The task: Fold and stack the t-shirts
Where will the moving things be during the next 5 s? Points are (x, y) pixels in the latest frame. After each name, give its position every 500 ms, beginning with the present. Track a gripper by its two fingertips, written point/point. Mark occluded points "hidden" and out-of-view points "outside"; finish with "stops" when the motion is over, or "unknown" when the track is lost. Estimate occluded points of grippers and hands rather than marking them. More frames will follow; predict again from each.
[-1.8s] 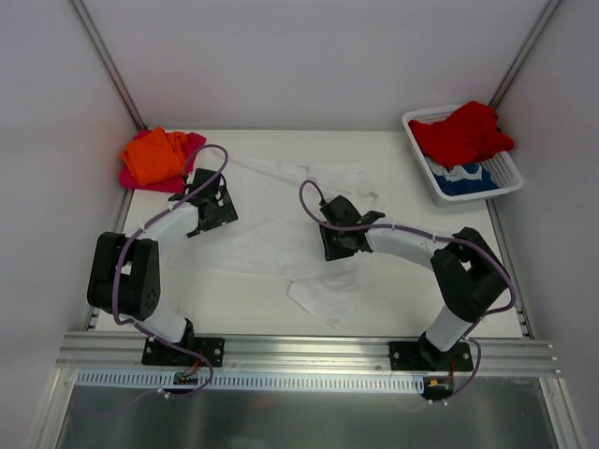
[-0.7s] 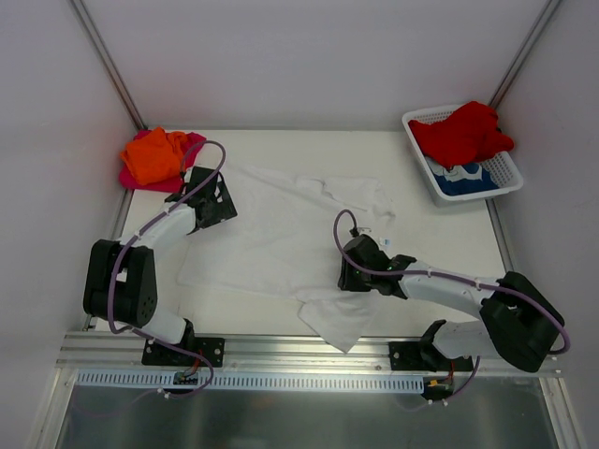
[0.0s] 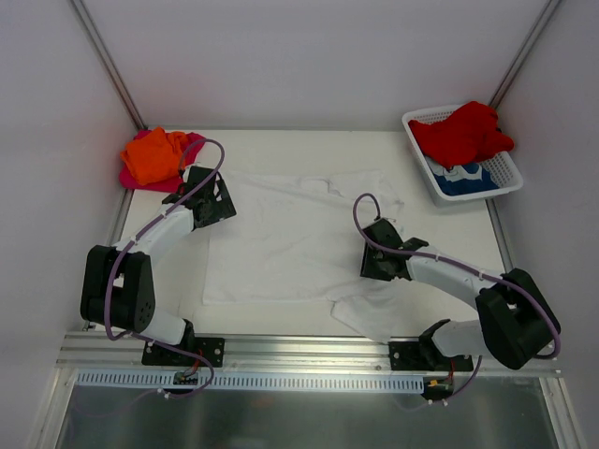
robot's left gripper: (197, 223)/(227, 212) (198, 216)/(228, 205) (206, 184)/(236, 173) (201, 174)/(228, 163) (212, 178)/(230, 171) (211, 171)/(227, 163) (215, 173)/(229, 166) (219, 176)/(228, 172) (216, 177)/(226, 171) (208, 172)/(219, 167) (210, 176)/(221, 171)
robot's right gripper: (364, 274)/(372, 275) (370, 262)/(379, 263) (347, 199)/(358, 199) (361, 179)/(371, 179) (361, 180)/(371, 180) (361, 183)/(370, 184) stops

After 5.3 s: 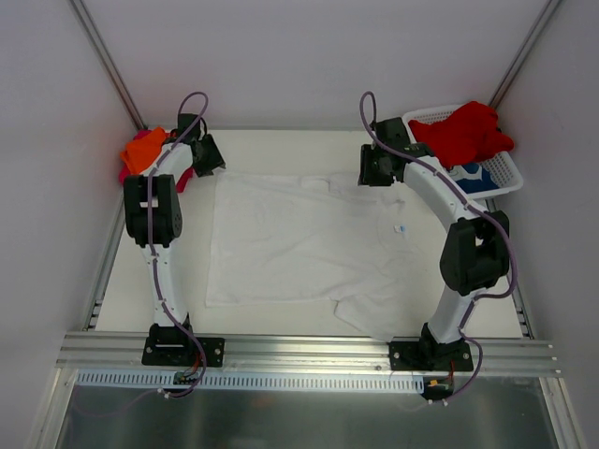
robot's left gripper: (213, 173)/(224, 167) (215, 176)/(226, 170) (221, 175)/(227, 172) stops
robot's right gripper: (360, 183)/(370, 184) (362, 180)/(371, 180) (362, 178)/(372, 179) (366, 194)/(375, 195) (372, 194)/(380, 196) (373, 191)/(381, 194) (373, 198)/(380, 201) (376, 196)/(383, 199) (375, 196)/(379, 198) (375, 196)/(375, 196) (376, 195)/(376, 195)

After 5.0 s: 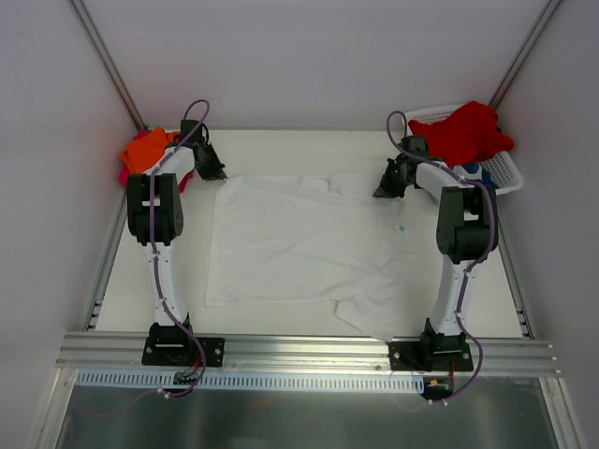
white t-shirt: (309, 246) (309, 246) (309, 247) (309, 253) (309, 260) (309, 264) stops
robot's left gripper: (225, 176)/(225, 176) (220, 166)/(221, 165) (214, 169)/(215, 169) (212, 179)/(213, 178) (215, 199)/(216, 199) (211, 215)/(212, 215) (212, 224)/(212, 224) (213, 230)/(213, 230) (214, 236)/(215, 236) (206, 244)/(228, 233) (208, 258)/(230, 246)
robot's right gripper: (375, 195)/(375, 195) (382, 178)/(382, 178) (392, 174)/(392, 174) (396, 185)/(396, 185) (400, 196)/(400, 196) (404, 209)/(404, 209) (404, 224)/(404, 224) (403, 231)/(403, 231) (401, 238)/(401, 238) (397, 240)/(404, 244) (396, 250)/(403, 254)

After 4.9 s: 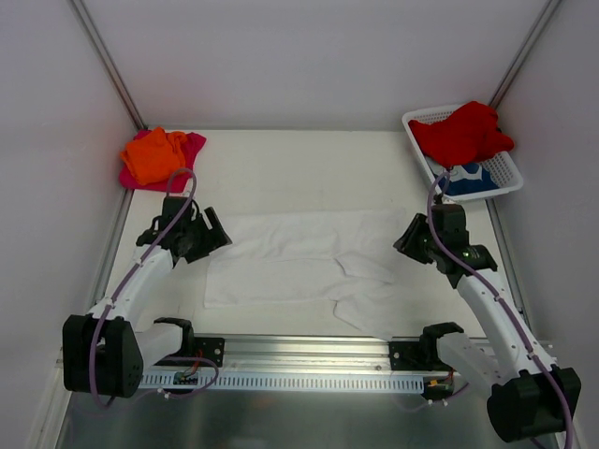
white t-shirt: (309, 266) (309, 266) (309, 266) (308, 264) (307, 261) (306, 250) (300, 246) (300, 245) (296, 242) (293, 238) (292, 233)
robot's left gripper: (208, 252)/(229, 240) (211, 278)/(232, 266) (217, 249)/(239, 239) (230, 241)/(252, 235) (232, 236)/(254, 230) (227, 224)/(249, 217) (227, 211)/(247, 203) (225, 211)/(246, 203) (222, 207)/(244, 200) (223, 197)/(245, 191) (225, 192)/(246, 185)
robot's right gripper: (396, 244)/(403, 248) (401, 264)/(408, 267) (380, 252)/(388, 253) (355, 245)/(363, 245) (347, 246)/(355, 246) (351, 227)/(359, 229) (353, 211)/(361, 213) (362, 216)/(371, 218) (376, 216)/(385, 216) (374, 202)/(383, 202) (376, 198)/(385, 198)

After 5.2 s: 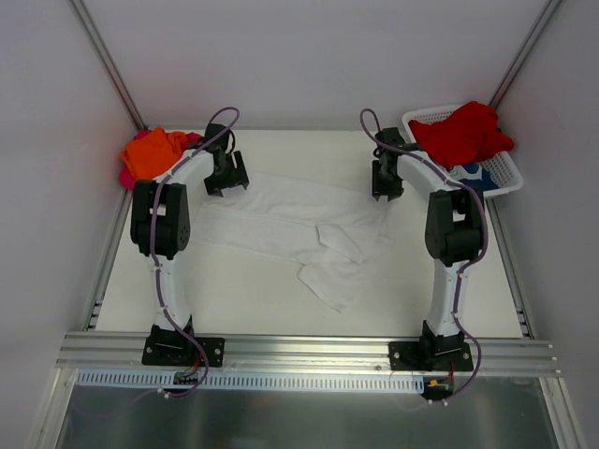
white t-shirt: (292, 231) (292, 231) (293, 228) (294, 222) (300, 216) stops
robot's left gripper: (222, 194)/(244, 187) (217, 183)/(240, 175) (217, 190)/(240, 182) (217, 190)/(240, 182) (217, 190)/(240, 182) (210, 205)/(234, 198) (201, 235)/(226, 227) (198, 243)/(222, 236) (198, 239)/(220, 231) (207, 237)/(217, 233) (213, 236)/(214, 236)
robot's right gripper: (379, 199)/(388, 199) (358, 198)/(368, 197) (361, 215)/(371, 215) (359, 204)/(368, 203) (367, 192)/(376, 192) (377, 192)/(387, 192) (370, 231)/(381, 231) (375, 231)/(386, 230) (377, 228)/(388, 228) (376, 229)/(387, 229) (372, 264)/(383, 264)

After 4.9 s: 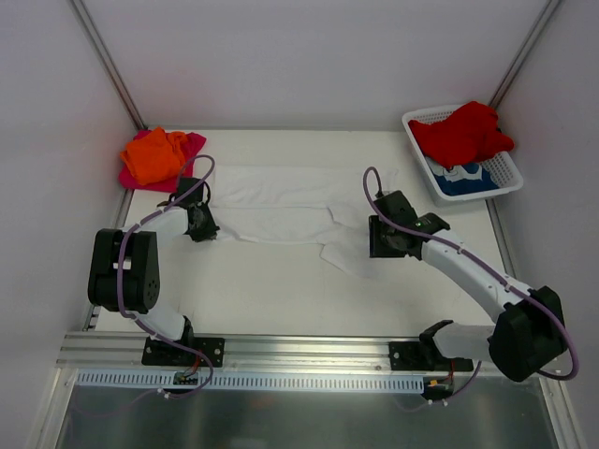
white t-shirt: (301, 214) (301, 214) (301, 214) (301, 214) (301, 214) (301, 214) (301, 214) (303, 209) (304, 204) (304, 198) (303, 193)
robot's left gripper: (213, 236)/(214, 236) (213, 237)/(214, 236) (213, 237)/(214, 236) (213, 237)/(214, 236) (213, 237)/(214, 236) (213, 237)/(214, 236) (213, 236)/(214, 236) (211, 230)/(212, 229) (209, 211)/(210, 210) (205, 197)/(206, 197) (207, 183)/(208, 183)
robot's right gripper: (372, 253)/(383, 253) (374, 281)/(388, 280) (364, 279)/(379, 278) (357, 274)/(371, 273) (360, 277)/(374, 276) (362, 277)/(370, 276) (366, 275)/(366, 275) (366, 261)/(366, 261) (372, 234)/(372, 234) (390, 205)/(390, 205) (389, 179)/(389, 179)

